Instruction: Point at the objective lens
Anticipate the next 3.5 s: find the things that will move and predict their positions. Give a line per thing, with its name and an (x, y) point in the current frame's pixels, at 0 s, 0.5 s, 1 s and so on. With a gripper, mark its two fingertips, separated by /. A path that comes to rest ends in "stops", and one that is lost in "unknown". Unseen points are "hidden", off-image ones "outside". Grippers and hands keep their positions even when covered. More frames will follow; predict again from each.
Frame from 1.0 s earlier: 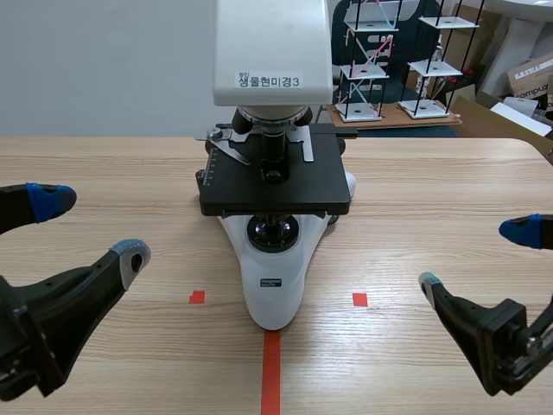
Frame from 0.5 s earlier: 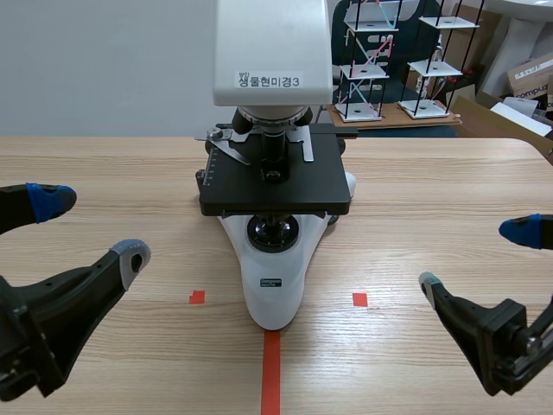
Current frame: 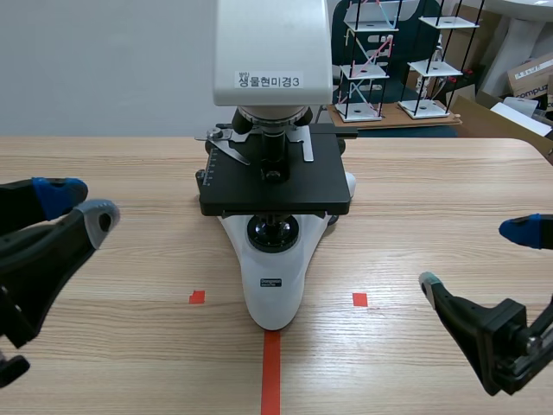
robot's left gripper: (81, 197)/(102, 212) (136, 196)/(136, 196) (207, 179)/(207, 179) (249, 174)/(249, 174) stops

